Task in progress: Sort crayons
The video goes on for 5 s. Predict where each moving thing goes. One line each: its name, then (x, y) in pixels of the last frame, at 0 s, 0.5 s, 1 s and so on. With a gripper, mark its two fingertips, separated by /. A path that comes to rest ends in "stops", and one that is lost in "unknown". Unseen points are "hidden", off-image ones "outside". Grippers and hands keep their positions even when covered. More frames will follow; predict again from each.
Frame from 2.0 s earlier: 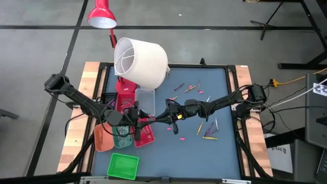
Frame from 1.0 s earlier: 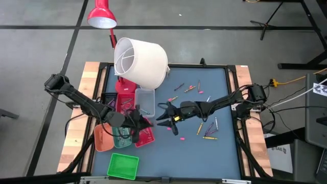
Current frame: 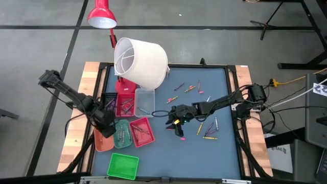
brown crayon: (199, 86) (199, 86) (199, 86) hidden hidden hidden hidden hidden (186, 96) hidden (161, 131)
yellow crayon: (190, 89) (190, 89) (190, 89) (190, 89) (190, 89) (190, 89) (190, 90) (189, 93) (188, 95) hidden (188, 96)
pink eraser cap: (201, 92) (201, 92) hidden (201, 92) (201, 92) (201, 92) (201, 92) hidden hidden hidden (195, 95)
robot's left gripper: (107, 135)/(107, 135) (105, 130)/(106, 130) (107, 127)/(109, 129) (108, 126)/(110, 127) (109, 125)/(110, 127) (109, 125)/(110, 127) (109, 125)/(111, 126) stops
robot's right gripper: (166, 128)/(166, 124) (172, 127)/(172, 124) (180, 106)/(180, 102) (190, 87)/(192, 85) (197, 84)/(200, 82) (198, 86)/(200, 84) (199, 86)/(199, 86) (198, 86)/(198, 86) (189, 97)/(189, 97) (177, 117)/(177, 117) (161, 132)/(161, 131)

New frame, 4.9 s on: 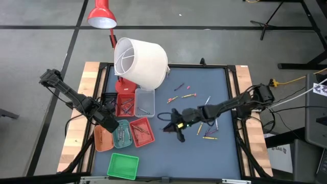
brown crayon: (164, 130) (148, 134) (147, 135) (145, 136) stops
robot's left gripper: (110, 123)/(112, 125) (111, 124)/(113, 125) (111, 124)/(113, 126) (113, 124)/(115, 126) (119, 125)/(121, 127) (134, 119)/(134, 121) (145, 123)/(145, 126) (152, 130)/(153, 133) stops
robot's right gripper: (164, 130)/(164, 129) (149, 135)/(149, 134) (142, 136)/(142, 135) (143, 136)/(143, 134) (149, 139)/(148, 135) (176, 141)/(175, 137) (200, 138)/(199, 134) (212, 135)/(212, 130) stops

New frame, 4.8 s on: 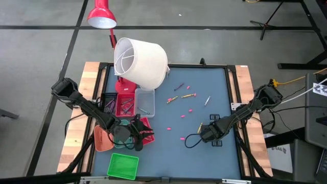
purple crayon: hidden hidden hidden hidden (166, 132) (164, 130) (162, 128) (160, 126) (160, 126) hidden hidden
robot's left gripper: (154, 131)/(154, 133) (154, 131)/(154, 133) (154, 131)/(154, 133) (154, 131)/(154, 133) (159, 127)/(159, 130) (162, 124)/(162, 127) (162, 125)/(162, 128) (162, 126)/(162, 127) (162, 126)/(162, 126) (148, 122)/(148, 122) (125, 111)/(125, 111)
robot's right gripper: (214, 133)/(214, 129) (213, 133)/(213, 132) (213, 134)/(213, 133) (195, 135)/(195, 134) (166, 131)/(166, 130) (163, 127)/(163, 126) (163, 127)/(163, 126) (163, 127)/(163, 126) (163, 129)/(163, 126) (171, 133)/(171, 129) (177, 133)/(177, 130)

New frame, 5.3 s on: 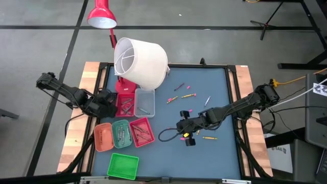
yellow crayon: (200, 128) (200, 128) (200, 128) hidden hidden hidden hidden hidden (158, 132) (158, 128) (158, 126)
robot's left gripper: (114, 106)/(114, 106) (112, 102)/(112, 102) (111, 100)/(112, 101) (111, 100)/(113, 101) (111, 100)/(114, 101) (119, 99)/(121, 100) (134, 103)/(136, 105) (147, 115)/(148, 118) (152, 124)/(152, 127) (157, 127)/(157, 130) (158, 125)/(158, 129)
robot's right gripper: (177, 133)/(177, 130) (191, 125)/(190, 121) (200, 130)/(199, 127) (199, 132)/(198, 128) (200, 132)/(198, 128) (199, 131)/(198, 129) (197, 131)/(196, 130) (179, 135)/(179, 135) (160, 133)/(160, 132) (158, 128)/(158, 127) (158, 127)/(158, 126)

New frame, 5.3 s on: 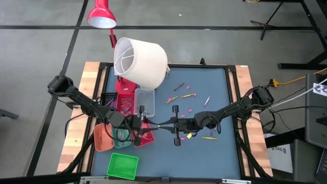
yellow crayon: (158, 126) (158, 125) (158, 125) (154, 130) (138, 153) (124, 162) (122, 169) (122, 173) stops
robot's left gripper: (158, 125)/(158, 129) (159, 123)/(159, 127) (159, 125)/(159, 126) (158, 128)/(158, 129) (134, 156)/(134, 157) (118, 164)/(118, 165) (120, 159)/(120, 161) (129, 152)/(130, 154) (130, 151)/(131, 153) (130, 151)/(131, 153) (139, 148)/(139, 151)
robot's right gripper: (158, 126)/(158, 125) (158, 126)/(158, 125) (157, 126)/(157, 125) (157, 130)/(157, 126) (169, 141)/(167, 135) (176, 142)/(175, 137) (186, 142)/(185, 137) (201, 141)/(201, 136) (204, 140)/(205, 135) (205, 139)/(205, 136) (204, 139)/(204, 138)

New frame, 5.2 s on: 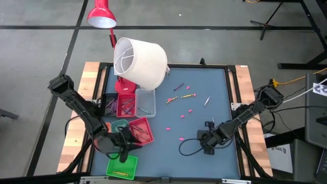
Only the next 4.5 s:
yellow crayon: hidden hidden (169, 134) (165, 121) (165, 113) (162, 112) (161, 111) (161, 111) (160, 110) (160, 114)
robot's left gripper: (142, 144)/(142, 147) (147, 136)/(147, 140) (150, 133)/(150, 137) (156, 123)/(157, 126) (160, 117)/(161, 120) (162, 115)/(162, 119) (162, 114)/(162, 118) (163, 112)/(163, 116) (163, 113)/(163, 114) (161, 120)/(161, 120)
robot's right gripper: (202, 140)/(202, 139) (187, 146)/(186, 145) (170, 136)/(170, 135) (165, 122)/(165, 121) (165, 115)/(165, 114) (161, 113)/(161, 112) (161, 113)/(161, 112) (160, 112)/(161, 111) (160, 112)/(160, 111) (160, 120)/(160, 116)

